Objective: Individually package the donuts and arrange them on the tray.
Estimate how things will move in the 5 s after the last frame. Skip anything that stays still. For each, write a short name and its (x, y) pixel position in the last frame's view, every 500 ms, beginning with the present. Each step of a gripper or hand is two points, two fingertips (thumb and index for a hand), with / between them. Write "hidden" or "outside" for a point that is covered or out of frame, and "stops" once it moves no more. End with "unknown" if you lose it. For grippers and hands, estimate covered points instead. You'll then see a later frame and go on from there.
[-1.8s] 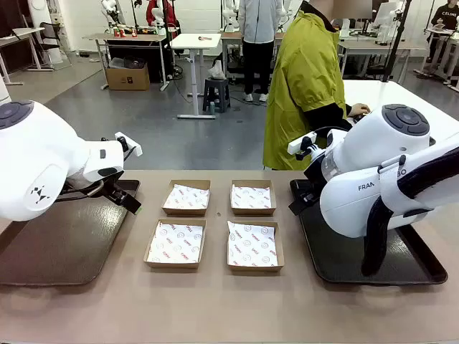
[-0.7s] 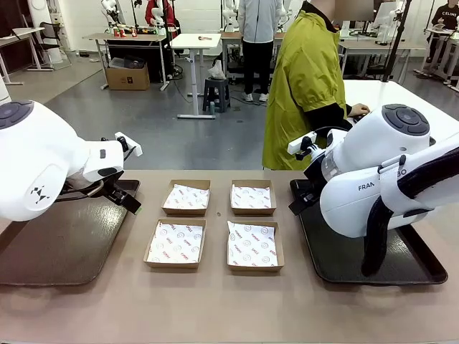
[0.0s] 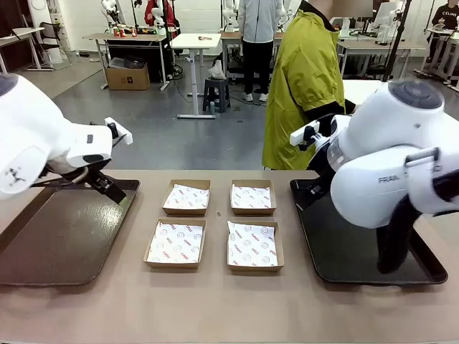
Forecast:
small black serving tray: hidden (369, 119) (355, 119) (320, 122) (288, 128) (258, 135) (227, 141) (216, 147) (209, 151) (210, 151) (217, 149)
chocolate donut with pastel sprinkles: hidden hidden (351, 121) (314, 125) (277, 130) (242, 136) (206, 141) (194, 148) (186, 154) (187, 155) (195, 152)
yellow frosted donut: hidden hidden hidden (334, 123) (308, 130) (277, 137) (246, 145) (238, 152) (231, 156) (232, 156) (238, 153)
red glazed donut: hidden (360, 117) (337, 116) (298, 117) (269, 120) (241, 124) (214, 128) (201, 133) (191, 137) (191, 137) (198, 135)
dark chocolate donut: hidden hidden (354, 112) (324, 114) (298, 120) (274, 126) (251, 132) (241, 136) (233, 139) (233, 138) (239, 136)
hand on the left: outside outside (321, 120)/(316, 133) (277, 119)/(272, 128) (243, 122)/(237, 129) (213, 126)/(208, 132) (184, 130)/(178, 134) (167, 135)/(162, 140) (155, 140)/(150, 147) (157, 142)/(152, 149) (165, 140)/(160, 146)
hand on the right: outside (360, 108)/(367, 108) (361, 107)/(368, 109) (342, 114)/(350, 116) (320, 122)/(327, 126) (300, 130)/(305, 135) (279, 138)/(283, 144) (273, 142)/(277, 148) (265, 143)/(270, 149) (266, 142)/(270, 148) (271, 140)/(275, 146)
robot's left gripper: (120, 202)/(97, 183) (78, 209)/(56, 186) (66, 211)/(45, 187) (76, 207)/(56, 194) (20, 154)/(35, 180) outside outside stops
robot's right gripper: (328, 188)/(303, 207) (363, 194)/(337, 218) (369, 194)/(342, 218) (362, 198)/(335, 211) (376, 183)/(375, 162) (420, 199)/(428, 167) (440, 211)/(445, 179) stops

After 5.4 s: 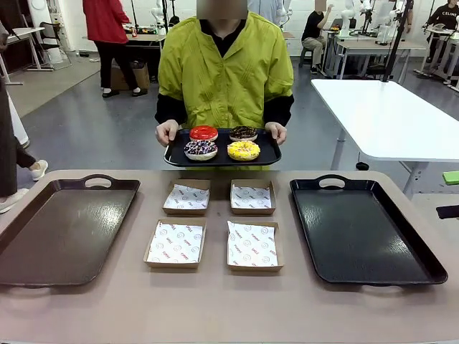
paper-lined cardboard box: (176, 244) (176, 244) (176, 244) (176, 244) (176, 244) (176, 244) (176, 244) (176, 244) (176, 244) (177, 244) (177, 234)
small black serving tray: (223, 147) (232, 146) (231, 144) (228, 142) (226, 141) (225, 140) (224, 139) (223, 139) (221, 140) (222, 139) (225, 135)
chocolate donut with pastel sprinkles: (201, 150) (211, 149) (210, 146) (207, 144) (205, 143) (205, 142) (204, 140) (202, 141) (201, 142) (202, 140) (204, 137)
yellow frosted donut: (243, 150) (252, 150) (250, 148) (247, 146) (246, 145) (245, 144) (244, 143) (242, 144) (240, 144) (242, 143) (245, 140)
red glazed donut: (204, 134) (214, 132) (212, 130) (209, 129) (208, 128) (207, 127) (207, 126) (206, 126) (205, 127) (205, 125) (208, 122)
dark chocolate donut: (243, 134) (252, 133) (250, 132) (247, 130) (245, 129) (245, 129) (244, 128) (243, 128) (242, 129) (242, 128) (245, 124)
hand on the left: (171, 138)/(166, 145) (183, 136)/(178, 142) (183, 135)/(178, 141) (181, 134)/(175, 139) (179, 133)/(173, 138) (179, 132)/(172, 137) (178, 131)/(172, 137) (177, 131)/(170, 136) (176, 132)/(169, 136) (176, 130)/(170, 135) (177, 124)/(172, 131)
robot's left gripper: outside (71, 147)/(52, 174) (134, 206)/(100, 208) (153, 237)/(120, 232) (167, 243)/(134, 238) (164, 242)/(131, 238) (165, 242)/(132, 238) (160, 241)/(158, 241) (159, 240)/(159, 240) (159, 239)/(158, 239) (156, 225)/(156, 225)

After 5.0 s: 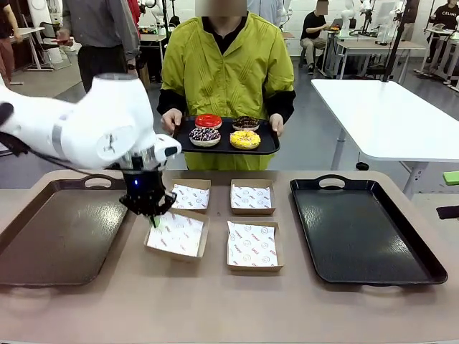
paper-lined cardboard box: (177, 234) (172, 183) (173, 157) (174, 157) (174, 158) (174, 160) (175, 160) (169, 157) (124, 155) (64, 174) (51, 205)
small black serving tray: (225, 135) (225, 133) (225, 135) (227, 138) (232, 140) (238, 141) (238, 142) (226, 140) (219, 140) (221, 138) (228, 135)
chocolate donut with pastel sprinkles: (204, 137) (205, 134) (205, 137) (202, 112) (188, 146) (177, 158) (181, 158) (176, 156) (133, 155) (75, 174) (60, 205)
yellow frosted donut: (245, 140) (244, 137) (244, 139) (245, 143) (250, 144) (256, 146) (256, 146) (246, 143) (239, 143) (241, 141) (247, 138)
red glazed donut: (208, 122) (209, 119) (209, 121) (209, 125) (214, 126) (218, 128) (218, 129) (207, 128) (200, 128) (202, 126) (210, 123)
dark chocolate donut: (245, 124) (246, 122) (245, 123) (247, 126) (251, 127) (256, 129) (256, 130) (245, 129) (238, 128) (240, 127) (248, 125)
hand on the left: (177, 124)/(172, 131) (187, 113)/(182, 123) (213, 127)/(219, 139) (205, 107)/(218, 113) (199, 136)/(206, 145) (195, 141)/(196, 152) (192, 116)/(183, 120) (178, 130)/(172, 135) (172, 130)/(164, 134) (176, 128)/(167, 134) (185, 125)/(176, 132)
hand on the right: (275, 130)/(279, 135) (275, 128)/(278, 134) (274, 129)/(278, 135) (275, 131)/(280, 137) (280, 132)/(284, 138) (285, 134)/(290, 139) (286, 134)/(290, 140) (274, 133)/(278, 139) (267, 132)/(271, 137) (269, 131)/(274, 137) (277, 129)/(281, 135)
robot's left gripper: (156, 225)/(156, 225) (148, 173)/(148, 173) (150, 150)/(150, 150) (152, 150)/(151, 150) (152, 150)/(151, 150) (152, 150)/(151, 150) (152, 150)/(151, 150) (152, 150)/(151, 150) (106, 135)/(105, 135) (41, 161)/(40, 161) (30, 195)/(30, 195)
robot's right gripper: (441, 213)/(446, 181) (441, 214)/(446, 181) (441, 214)/(446, 181) (441, 214)/(446, 181) (441, 214)/(446, 181) (441, 214)/(446, 181) (441, 214)/(446, 181) (441, 213)/(445, 181) (402, 180)/(386, 154) (343, 187)/(310, 170) (316, 206)/(279, 196)

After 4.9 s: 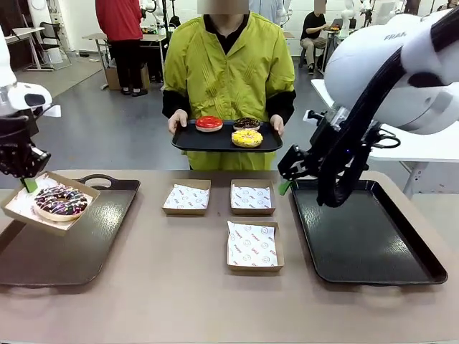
paper-lined cardboard box: (51, 204) (50, 208) (50, 208) (46, 216) (39, 229) (41, 235) (45, 239) (53, 241) (61, 242) (63, 244) (64, 248)
chocolate donut with pastel sprinkles: (60, 204) (60, 208) (60, 208) (57, 216) (51, 229) (53, 234) (56, 239) (64, 241) (71, 242) (73, 244) (73, 247)
robot's left gripper: (32, 191)/(31, 191) (31, 195)/(31, 195) (31, 195)/(31, 195) (28, 201)/(27, 201) (19, 224)/(19, 224) (21, 227)/(21, 227) (24, 229)/(23, 229) (34, 231)/(33, 231) (42, 231)/(42, 231) (59, 232)/(28, 231) (60, 233)/(28, 232)
robot's right gripper: (319, 204)/(283, 194) (316, 205)/(280, 195) (316, 205)/(280, 195) (311, 209)/(273, 200) (302, 233)/(263, 230) (298, 237)/(261, 233) (294, 242)/(257, 240) (296, 246)/(261, 244) (296, 251)/(261, 250) (282, 253)/(271, 253) (278, 255)/(275, 254)

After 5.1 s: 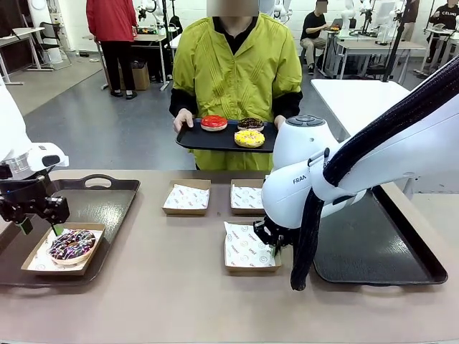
paper-lined cardboard box: (252, 247) (251, 241) (247, 212) (248, 176) (241, 168) (236, 163) (237, 163) (236, 163) (237, 164) (243, 166) (274, 176)
small black serving tray: (230, 135) (229, 135) (228, 134) (228, 132) (227, 129) (226, 127) (227, 128) (231, 131) (229, 132) (222, 132) (220, 132)
yellow frosted donut: (249, 138) (248, 138) (247, 138) (248, 136) (249, 133) (247, 130) (238, 134) (231, 149) (236, 161) (243, 163) (273, 173)
red glazed donut: (214, 123) (212, 122) (211, 122) (211, 120) hidden hidden hidden (214, 118) (211, 119) (204, 120) (202, 121)
dark chocolate donut: (250, 125) (249, 124) (248, 123) (248, 120) hidden hidden hidden (249, 118) (246, 119) (241, 120) (240, 121)
hand on the left: (191, 126)/(179, 131) (190, 125)/(178, 130) (189, 124)/(177, 130) (185, 121)/(175, 131) (206, 123)/(208, 130) (241, 131)/(255, 125) (239, 134)/(250, 134) (239, 142)/(246, 154) (223, 139)/(225, 152) (179, 114)/(167, 130) (175, 116)/(165, 131)
robot's left gripper: (59, 233)/(29, 232) (61, 228)/(26, 228) (47, 205)/(16, 215) (1, 174)/outside outside outside outside outside outside outside outside
robot's right gripper: (279, 255)/(274, 254) (275, 252)/(275, 252) (276, 214)/(276, 214) (278, 178)/(278, 178) (264, 168)/(264, 168) (263, 165)/(263, 165) (264, 165)/(263, 165) (263, 165)/(263, 165) (264, 165)/(263, 165) (264, 165)/(263, 165) (275, 165)/(275, 165)

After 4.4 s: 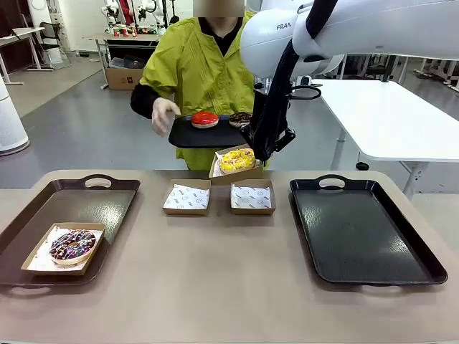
paper-lined cardboard box: (237, 164) (268, 174) (299, 184) (331, 194) (330, 199) (329, 201) (329, 202) (336, 209) (351, 224) (351, 233) (348, 235)
small black serving tray: (222, 132) (220, 132) (219, 133) (217, 133) (225, 133) (231, 132) (231, 131) (232, 129) stops
yellow frosted donut: (237, 161) (267, 171) (296, 182) (326, 193) (324, 197) (323, 200) (323, 201) (329, 209) (344, 223) (344, 233) (341, 235)
red glazed donut: (204, 120) (202, 120) (201, 121) (199, 122) (208, 120) (214, 119) (214, 118) (215, 116) stops
dark chocolate donut: (242, 120) (240, 121) (239, 122) (237, 123) (245, 122) (251, 122) (251, 121) (252, 120) stops
hand on the left: (179, 113)/(167, 130) (176, 116)/(166, 130) (172, 118)/(164, 131) (169, 120)/(163, 132) (178, 118)/(172, 129) (185, 117)/(178, 127) (185, 116)/(179, 126) (187, 114)/(180, 125) (190, 113)/(182, 125) stops
hand on the right: outside outside outside (265, 127)/(271, 132) (274, 126)/(279, 132) (279, 125)/(284, 132) (280, 123)/(284, 131) (281, 121)/(285, 130) stops
robot's left gripper: outside outside (12, 143)/outside (81, 155)/(50, 169) (127, 180)/(94, 186) (141, 186)/(108, 189) (139, 186)/(106, 190) (149, 179)/(116, 181) (168, 175)/(136, 176) (175, 181)/(145, 182) (175, 184)/(145, 185)
robot's right gripper: (264, 165)/(263, 165) (268, 165)/(267, 165) (330, 171)/(329, 171) (360, 196)/(359, 196) (355, 206)/(355, 206) (355, 205)/(355, 205) (355, 205)/(355, 205) (363, 212)/(362, 211) (380, 227)/(379, 227) (377, 236)/(376, 236) (373, 239)/(373, 239)

